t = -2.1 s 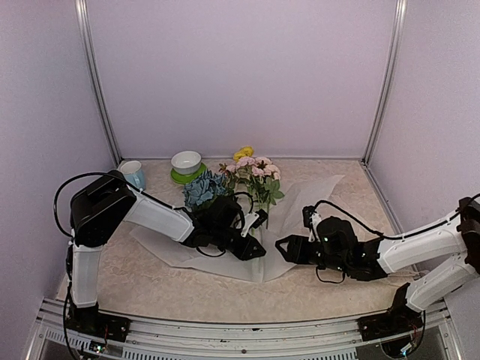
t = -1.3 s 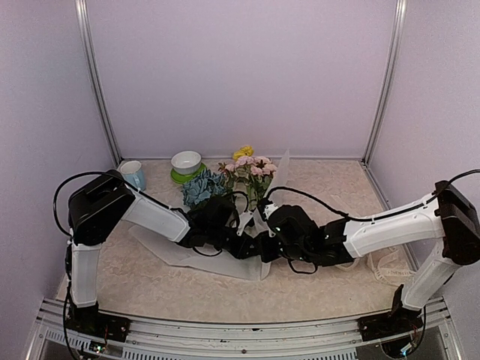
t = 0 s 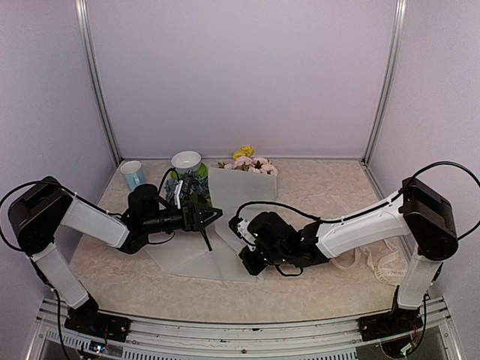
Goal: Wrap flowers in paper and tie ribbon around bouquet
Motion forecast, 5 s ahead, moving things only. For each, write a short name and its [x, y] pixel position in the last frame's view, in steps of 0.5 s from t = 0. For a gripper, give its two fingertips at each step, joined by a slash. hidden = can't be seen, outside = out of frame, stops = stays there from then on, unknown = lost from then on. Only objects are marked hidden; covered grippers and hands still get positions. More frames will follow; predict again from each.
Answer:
blue hydrangea: [188, 193] [190, 194] [193, 193] [198, 190] stops
robot's left gripper: [213, 212]/[221, 213] [201, 206]/[209, 205] [195, 231]/[207, 229] [220, 224]/[228, 224] [202, 203]/[215, 203] [202, 216]/[213, 214] [225, 220]/[225, 220] [228, 212]/[228, 212] [224, 217]/[224, 217] [212, 211]/[220, 212] [226, 242]/[230, 244]
robot's right gripper: [240, 257]/[241, 257] [241, 256]/[241, 256] [241, 256]/[241, 256] [241, 256]/[241, 256] [241, 256]/[241, 256] [241, 256]/[241, 256] [241, 256]/[241, 256] [226, 261]/[239, 247] [239, 246]/[243, 243] [238, 263]/[240, 262] [237, 263]/[239, 262]

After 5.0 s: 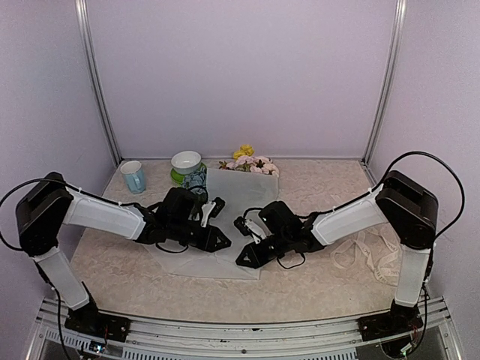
robot's left gripper: [226, 242]/[230, 244] [230, 257]/[233, 258] stops
robot's right gripper: [237, 263]/[239, 262] [253, 237]/[257, 237] [257, 234]/[267, 240] [264, 231]/[269, 235] [269, 214]/[269, 214] [272, 192]/[279, 198] [276, 175]/[276, 175] [278, 181]/[292, 187] [278, 185]/[287, 190] [279, 185]/[285, 189] [280, 175]/[280, 175]

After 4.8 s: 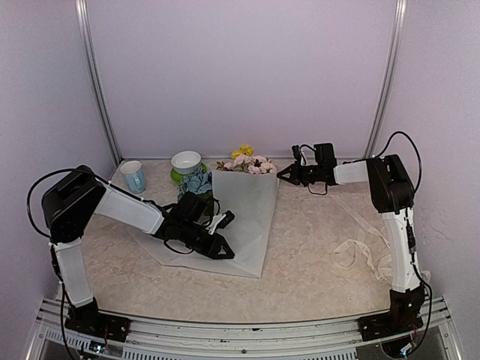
white wrapping paper: [216, 228] [216, 228] [216, 228] [217, 228] [219, 229] [219, 231] [219, 231] [221, 231] [222, 232] stops
robot's left gripper: [229, 257]/[231, 258] [228, 256]/[231, 257] [228, 256]/[231, 257] [228, 254]/[231, 255] [224, 251]/[228, 253] [232, 266]/[235, 269] [204, 279]/[208, 281] [166, 280]/[171, 280] [152, 257]/[168, 246] [160, 267]/[173, 251] [174, 253]/[183, 241]
robot's right gripper: [280, 175]/[280, 175] [284, 174]/[287, 176] [270, 227]/[283, 234] [255, 248]/[263, 253] [259, 257]/[259, 257] [262, 258]/[262, 258] [263, 257]/[263, 257] [266, 258]/[266, 258] stops

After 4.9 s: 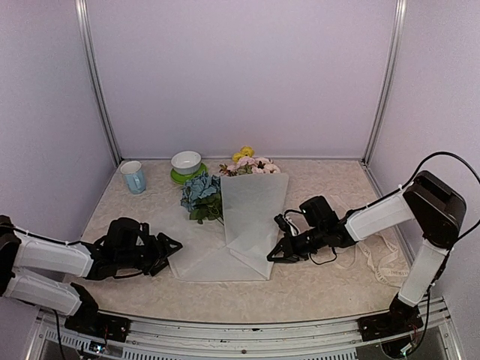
white wrapping paper: [224, 232] [230, 231] [228, 231] [236, 229] [239, 228] [238, 228] [235, 229] [234, 229] [239, 223] [242, 219] [246, 221]
robot's left gripper: [170, 260]/[181, 245] [176, 234]/[185, 225] [171, 245]/[180, 235] [191, 235]/[197, 230] [193, 220]/[194, 220] [196, 236]/[196, 236] [193, 241]/[193, 240] [188, 240]/[188, 240] [194, 227]/[194, 227] [235, 201]/[236, 201] [246, 213]/[246, 213]
robot's right gripper: [268, 259]/[268, 259] [268, 261]/[268, 261] [268, 261]/[268, 261] [268, 261]/[268, 261] [268, 261]/[269, 261] [258, 251]/[269, 249] [270, 251]/[287, 241] [250, 259]/[254, 256] [245, 261]/[245, 260] [243, 263]/[243, 263] [247, 263]/[248, 263]

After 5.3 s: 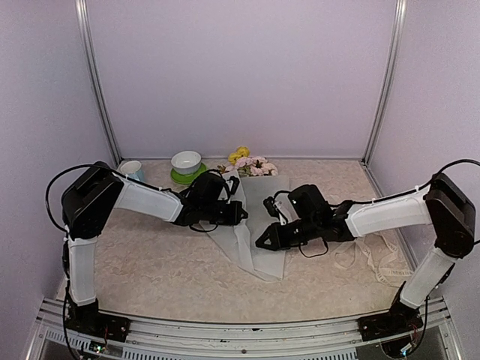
blue hydrangea: hidden hidden [226, 175] [227, 176] [228, 178] [228, 179] hidden [214, 184] stops
pink flower bunch: [251, 177] [251, 177] [259, 178] [263, 178] stops
yellow flower: [239, 156] [239, 156] [251, 157] [256, 157] stops
robot's left gripper: [246, 216]/[246, 216] [248, 217]/[249, 217] [270, 209]/[271, 209] [271, 230]/[271, 230] [271, 231]/[272, 231] [271, 232]/[271, 232] [263, 221]/[276, 224] [263, 209]/[272, 217] [249, 251]/[261, 266] [258, 260]/[259, 261] [258, 266]/[258, 266]
robot's right gripper: [257, 244]/[260, 244] [281, 238]/[290, 239] [269, 246]/[269, 246] [269, 243]/[272, 244] [271, 230]/[277, 231] [258, 243]/[264, 243] [264, 250]/[264, 250] [267, 251]/[267, 251] [266, 249]/[267, 249] [268, 249]/[268, 249] [287, 231]/[299, 235]

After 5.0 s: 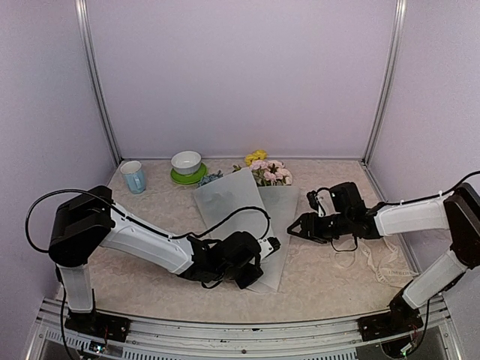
white wrapping paper: [247, 223] [247, 228] [244, 234] [242, 237] [246, 238] [259, 244] [271, 249] stops
blue hydrangea: [214, 186] [210, 193] [203, 202] [200, 205] [201, 206] [204, 208] [208, 209] stops
pink flower bunch: [265, 181] [260, 183] [248, 185] [242, 186] [242, 186] stops
yellow flower: [256, 157] [248, 160] [234, 164] [226, 166] [226, 166] [225, 168] stops
robot's left gripper: [258, 266]/[258, 266] [262, 279]/[262, 279] [271, 291]/[271, 291] [272, 292]/[273, 292] [272, 290]/[273, 294] [286, 273]/[287, 287] [284, 267]/[287, 276] [289, 267]/[293, 276] [289, 269]/[293, 280] [289, 269]/[293, 281] [284, 268]/[289, 280]
robot's right gripper: [287, 231]/[299, 235] [278, 245]/[279, 245] [271, 242]/[273, 244] [271, 214]/[290, 211] [256, 218]/[257, 217] [265, 221]/[266, 221] [265, 222]/[265, 222] [263, 219]/[269, 219] [295, 226]/[317, 230] [292, 249]/[308, 251] [292, 263]/[295, 264]

